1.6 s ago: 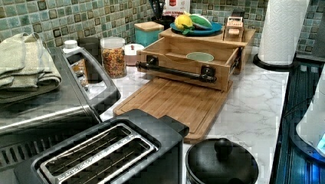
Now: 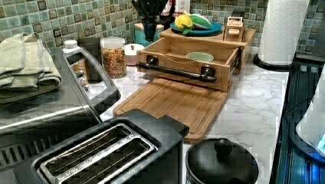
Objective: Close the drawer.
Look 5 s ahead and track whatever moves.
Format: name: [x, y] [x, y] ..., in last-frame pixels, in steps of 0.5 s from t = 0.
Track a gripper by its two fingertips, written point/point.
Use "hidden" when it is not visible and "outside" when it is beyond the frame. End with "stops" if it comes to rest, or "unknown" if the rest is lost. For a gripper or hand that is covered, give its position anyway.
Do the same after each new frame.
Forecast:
wooden drawer with black handle: [189, 63] [189, 63] [189, 63] [189, 63] [189, 63] [189, 63] [190, 62] [192, 60] [195, 58] [200, 53] [205, 49]
black robot gripper: [148, 41]/[151, 40] [145, 53]/[149, 52] [156, 68]/[159, 67] [167, 85]/[171, 85] [169, 94]/[173, 94] [166, 91]/[170, 91] [168, 87]/[172, 86] [173, 83]/[176, 83] [177, 78]/[181, 77] [184, 70]/[187, 69] [191, 66]/[194, 65]

